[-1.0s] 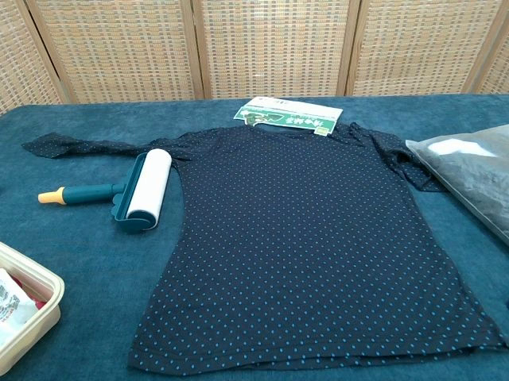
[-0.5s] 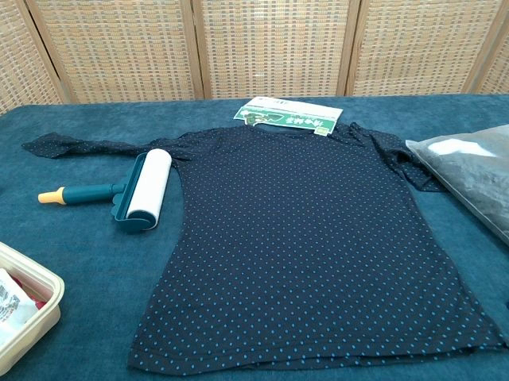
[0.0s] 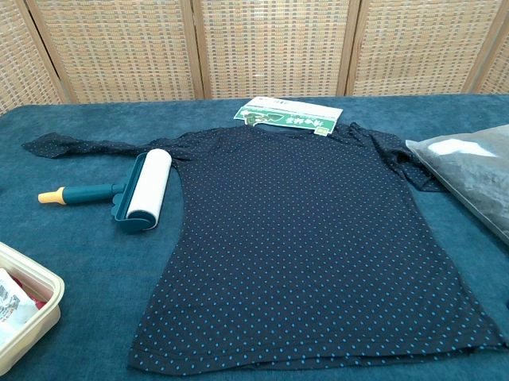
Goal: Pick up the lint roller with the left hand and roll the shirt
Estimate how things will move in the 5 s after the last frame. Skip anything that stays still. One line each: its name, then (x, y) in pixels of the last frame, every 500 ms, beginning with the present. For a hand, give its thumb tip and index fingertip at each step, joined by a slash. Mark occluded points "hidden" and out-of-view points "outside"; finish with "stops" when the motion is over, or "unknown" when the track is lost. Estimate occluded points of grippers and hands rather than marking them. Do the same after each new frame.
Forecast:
teal lint roller: (124, 192) (124, 192) (124, 192) (124, 192) (124, 192) (124, 192) (124, 193) (130, 177) (139, 156) (159, 159) (190, 179)
robot hand: outside outside outside (16, 163)/(25, 134) (56, 181)/(63, 161) (71, 195)/(77, 177) (80, 204)/(85, 186) (89, 193)/(93, 173) (88, 165)/(101, 145) (107, 161)/(120, 141) (144, 182)/(153, 162)

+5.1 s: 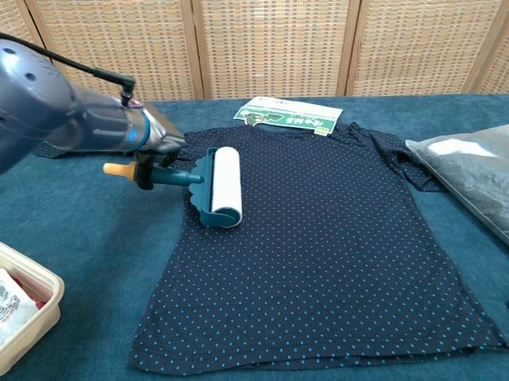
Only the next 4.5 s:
teal lint roller: (196, 183) (254, 187) (235, 193) (167, 182) (212, 186) (250, 189) (211, 183) (161, 174) (151, 181) (146, 184)
robot hand: (151, 187)/(160, 167) (207, 195)/(216, 174) (188, 201)/(199, 179) (122, 190)/(132, 169) (167, 198)/(175, 176) (203, 201)/(212, 178) (165, 192)/(174, 170) (113, 182)/(125, 159) (95, 172)/(119, 139) (91, 172)/(122, 116)

